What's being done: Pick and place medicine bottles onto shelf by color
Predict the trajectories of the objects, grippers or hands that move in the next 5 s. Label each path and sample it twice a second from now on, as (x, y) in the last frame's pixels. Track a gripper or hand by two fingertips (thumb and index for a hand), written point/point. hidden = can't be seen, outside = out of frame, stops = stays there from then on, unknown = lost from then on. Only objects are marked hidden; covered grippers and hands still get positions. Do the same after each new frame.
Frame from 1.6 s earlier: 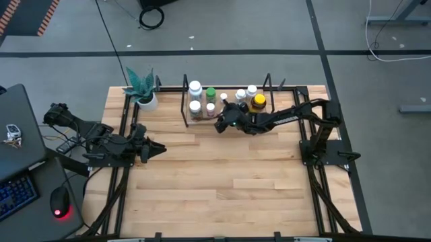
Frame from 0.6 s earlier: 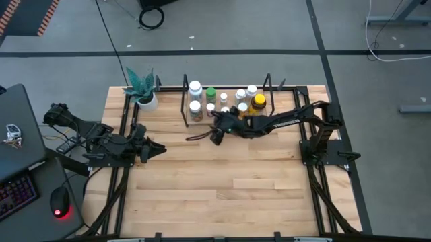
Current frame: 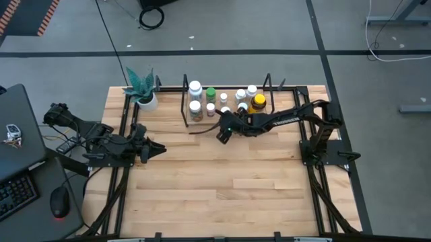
robot's left gripper: (165, 147)/(166, 150) (165, 147)/(166, 150) (165, 145)/(166, 148) (165, 140)/(166, 142) (166, 132)/(165, 137) (163, 127)/(161, 132) (163, 121)/(162, 126) (163, 121)/(162, 125) (163, 121)/(162, 125) (163, 121)/(162, 125) (166, 122)/(165, 127)
robot's right gripper: (220, 126)/(226, 119) (221, 118)/(227, 112) (224, 124)/(230, 118) (228, 124)/(231, 118) (247, 124)/(248, 118) (265, 122)/(265, 120) (271, 124)/(271, 123) (280, 120)/(280, 120) (279, 122)/(279, 122) (277, 124)/(277, 124) (274, 123)/(274, 123)

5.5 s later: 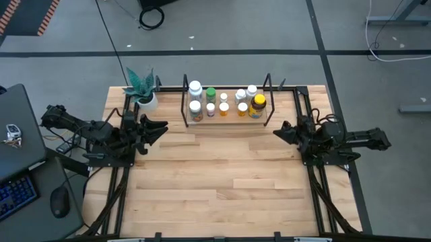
robot's left gripper: (168, 123)/(168, 128) (168, 123)/(168, 128) (168, 123)/(168, 128) (168, 123)/(168, 128) (168, 123)/(169, 131) (169, 122)/(172, 129) (158, 115)/(161, 123) (164, 126)/(166, 132) (165, 127)/(167, 133) (168, 135)/(169, 139) (168, 134)/(169, 139)
robot's right gripper: (274, 132)/(274, 132) (272, 138)/(272, 138) (268, 145)/(268, 144) (268, 141)/(268, 140) stops

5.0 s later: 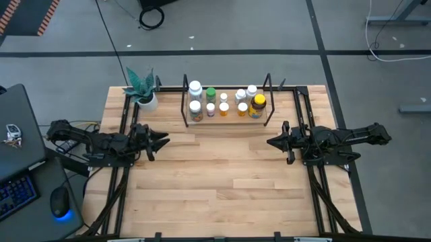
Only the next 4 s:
human hand: outside outside (36, 214)/(56, 192) (46, 206)/(53, 190) stops

